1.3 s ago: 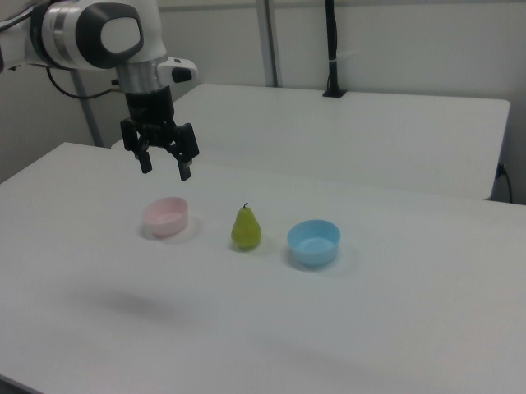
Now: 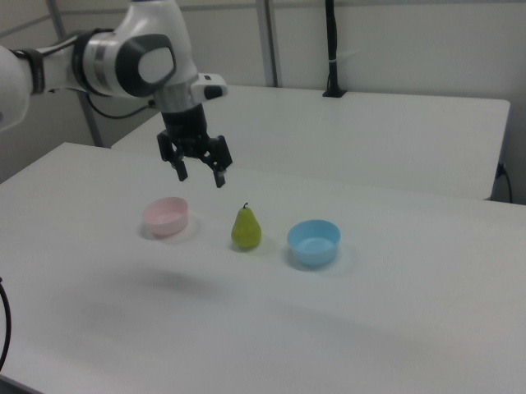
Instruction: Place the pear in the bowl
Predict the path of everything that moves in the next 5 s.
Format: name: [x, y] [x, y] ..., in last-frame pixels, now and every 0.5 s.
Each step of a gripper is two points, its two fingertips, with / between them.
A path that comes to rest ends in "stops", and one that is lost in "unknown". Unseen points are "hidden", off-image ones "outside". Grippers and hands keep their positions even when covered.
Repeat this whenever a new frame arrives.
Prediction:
green pear: [246, 229] [246, 229] [246, 229] [245, 225] [223, 209] [188, 185] [159, 168] [160, 190] [162, 206] [164, 210] [165, 213]
gripper: [220, 185]/[186, 180] [256, 214]/[224, 208] [260, 226]/[230, 221] [258, 227]/[232, 223] [265, 202]/[245, 199] [246, 170]/[227, 167] [168, 165]/[149, 162] [170, 188]/[152, 186] [175, 203]/[155, 201] [178, 180]/[150, 176] [197, 175]/[171, 169]

